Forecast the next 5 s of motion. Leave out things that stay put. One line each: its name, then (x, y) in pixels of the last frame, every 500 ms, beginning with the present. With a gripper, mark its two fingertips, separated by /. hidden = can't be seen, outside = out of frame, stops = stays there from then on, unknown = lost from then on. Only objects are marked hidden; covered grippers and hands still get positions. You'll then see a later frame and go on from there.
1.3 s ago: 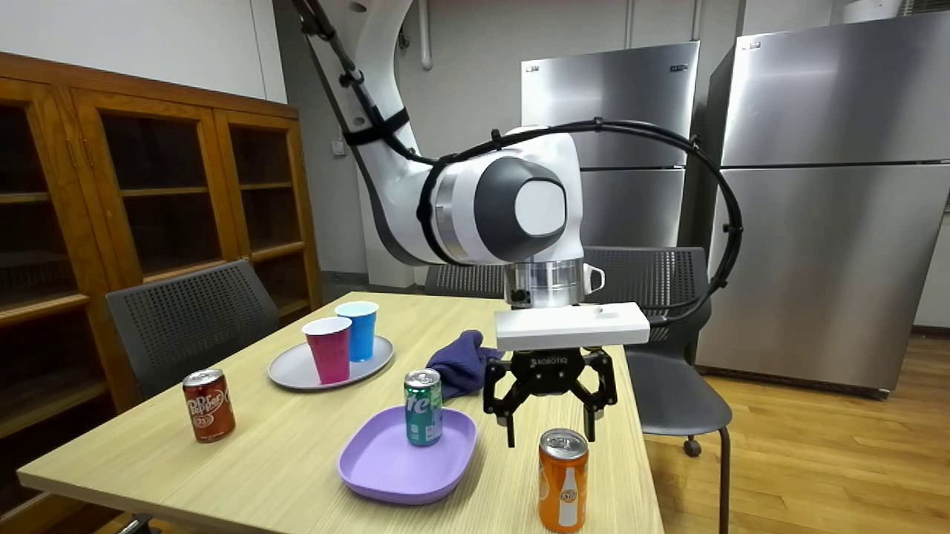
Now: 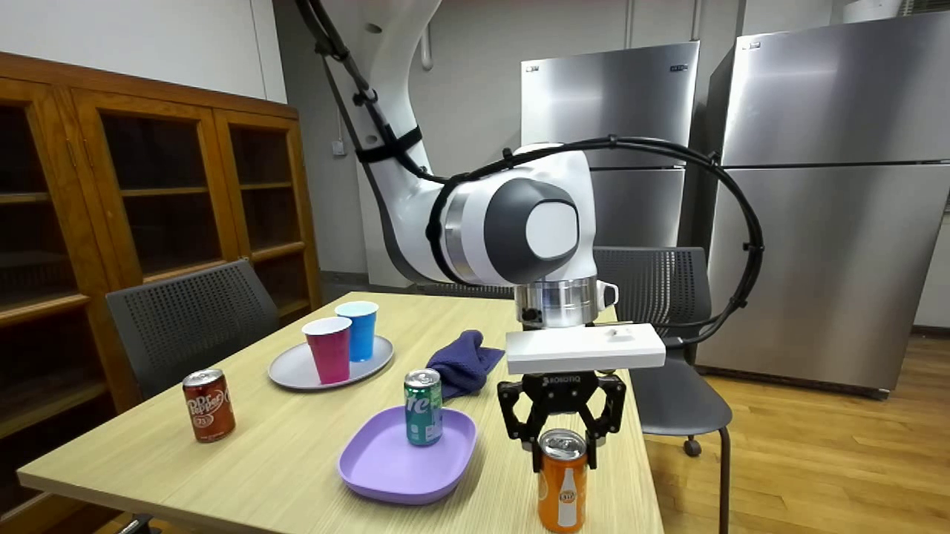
orange soda can: (563, 482) (531, 448) (500, 414) (470, 396) (441, 408) (423, 421) (426, 432) (429, 443) stops
gripper: (588, 467)/(538, 470) (569, 428)/(523, 431) (531, 386)/(488, 389) (487, 381)/(445, 385) (456, 394)/(413, 400) (447, 406)/(404, 415) (452, 415)/(409, 425) (452, 429)/(407, 439) (474, 398)/(410, 412) (476, 357)/(412, 368) (452, 338)/(389, 347)

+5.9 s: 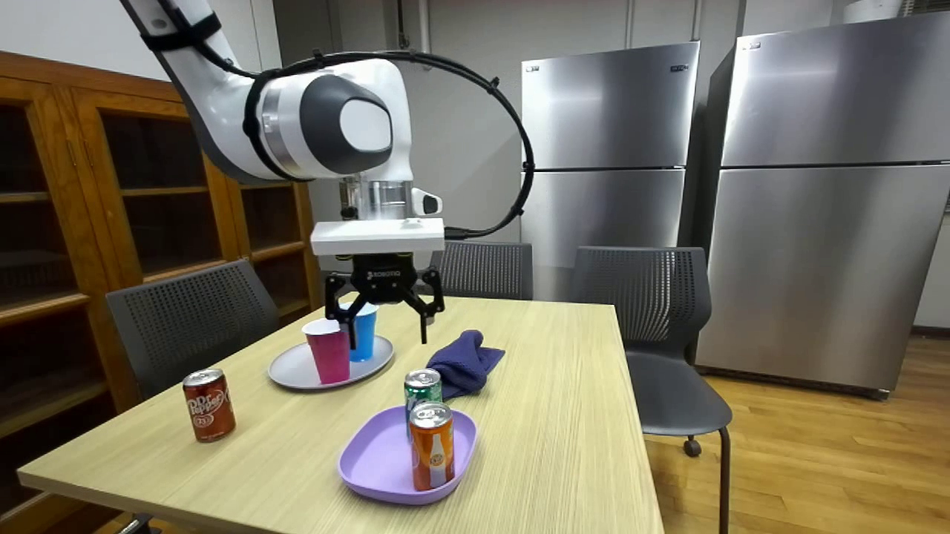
dark red Dr Pepper can: (209, 405) (209, 405) (209, 405) (209, 405) (209, 405) (209, 405) (209, 405) (209, 405) (208, 405) (205, 402) (227, 380)
gripper: (422, 342)/(358, 347) (341, 334)/(277, 334) (277, 335)/(216, 333) (241, 335)/(184, 330) (225, 345)/(171, 339) (221, 359)/(172, 356) (228, 368)/(185, 364) (226, 381)/(183, 376) (220, 389)/(187, 385) (215, 387)/(186, 384) (236, 364)/(208, 361)

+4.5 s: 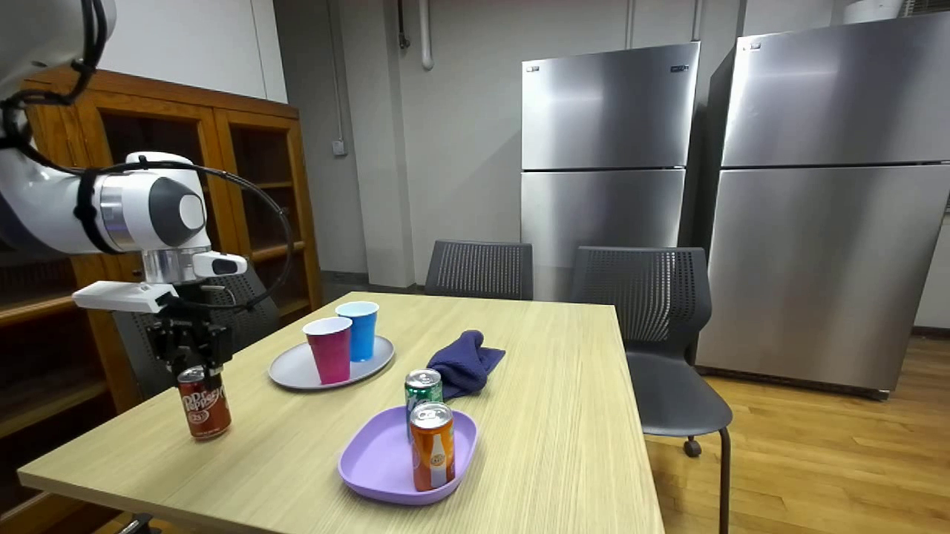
dark red Dr Pepper can: (205, 402) (232, 379) (303, 375) (328, 389) (354, 402) (368, 418) (372, 433) stops
gripper: (215, 386)/(186, 383) (239, 362)/(212, 359) (308, 362)/(286, 355) (357, 378)/(340, 368) (364, 390)/(350, 376) (369, 410)/(356, 393) (375, 421)/(362, 401) (381, 400)/(361, 375) (373, 369)/(339, 354) (368, 335)/(324, 325) (374, 320)/(326, 312)

